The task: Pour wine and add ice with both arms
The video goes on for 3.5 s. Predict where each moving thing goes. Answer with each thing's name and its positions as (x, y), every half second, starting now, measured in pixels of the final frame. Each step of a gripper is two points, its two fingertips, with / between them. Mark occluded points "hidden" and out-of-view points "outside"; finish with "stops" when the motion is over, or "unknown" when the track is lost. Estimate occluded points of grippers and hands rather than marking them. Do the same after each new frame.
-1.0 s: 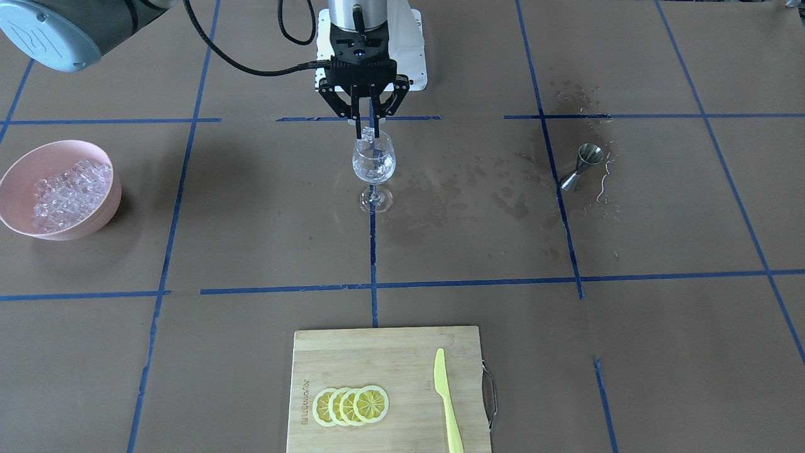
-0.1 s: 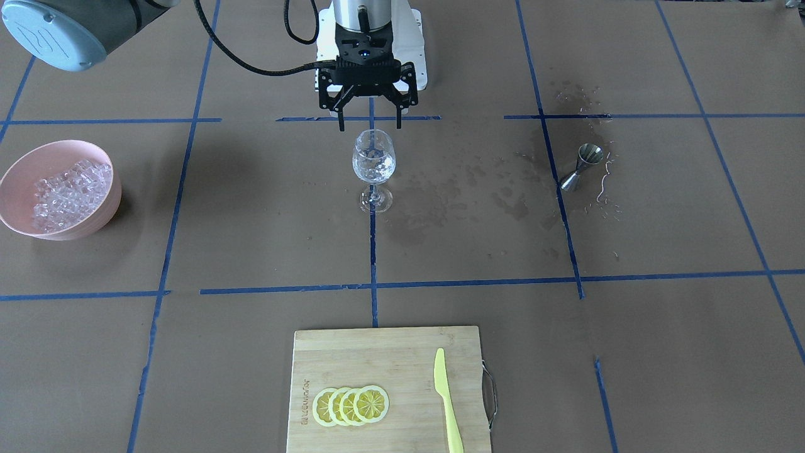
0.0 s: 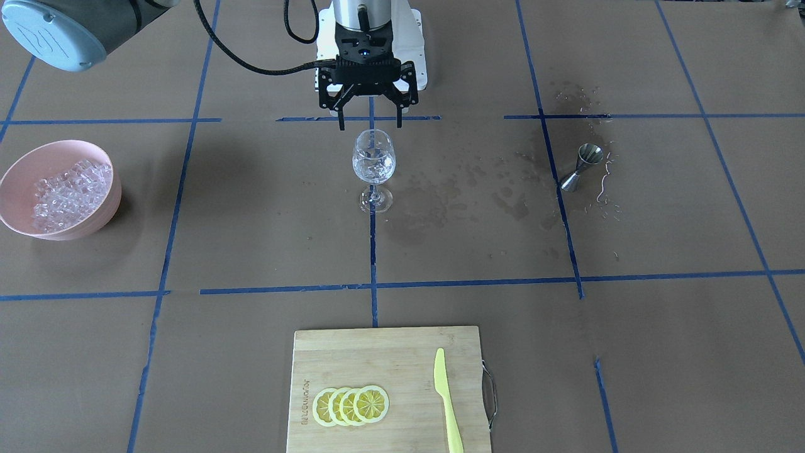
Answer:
robot's right gripper: (396, 125)/(345, 128) (386, 129)/(333, 131) (304, 135)/(246, 141) (169, 155)/(103, 165) (6, 157)/outside outside outside outside

